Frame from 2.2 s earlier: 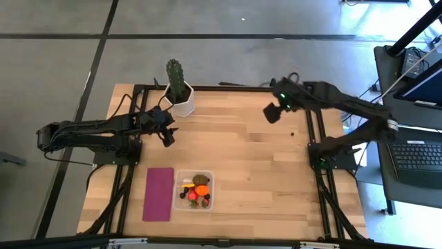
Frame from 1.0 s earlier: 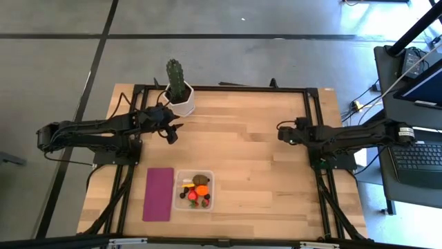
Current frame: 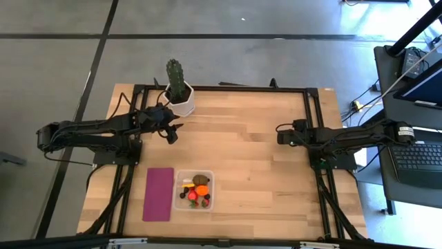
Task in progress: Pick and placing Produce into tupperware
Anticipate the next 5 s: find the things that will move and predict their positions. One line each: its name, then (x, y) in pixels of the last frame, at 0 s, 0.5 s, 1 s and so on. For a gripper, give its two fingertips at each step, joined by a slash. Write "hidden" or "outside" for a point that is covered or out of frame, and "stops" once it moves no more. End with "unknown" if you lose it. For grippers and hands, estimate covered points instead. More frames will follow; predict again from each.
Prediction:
robot's right gripper: (283, 134)/(293, 134) (285, 136)/(291, 136) (285, 137)/(291, 137) (287, 138)/(291, 137) (288, 137)/(291, 137) (261, 122)/(262, 121) (218, 121)/(219, 118) (194, 164)/(194, 160) (209, 189)/(208, 186) (208, 188)/(207, 184) (206, 183)/(204, 175)

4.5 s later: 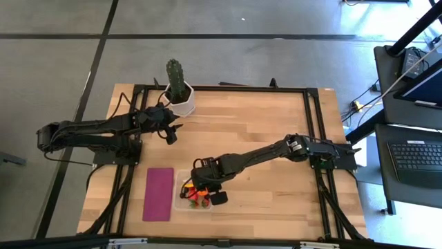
robot's left gripper: (179, 118)/(182, 124) (179, 118)/(182, 124) (183, 109)/(187, 116) (167, 96)/(172, 102) (150, 94)/(156, 99) (147, 99)/(153, 103) (154, 102)/(160, 107) (156, 104)/(162, 108) (158, 105)/(163, 108) stops
robot's right gripper: (208, 188)/(207, 184) (206, 183)/(204, 175) (197, 142)/(194, 132) (227, 122)/(227, 113) (262, 111)/(265, 104) (274, 113)/(277, 107) (278, 116)/(280, 110) (282, 116)/(285, 110) stops

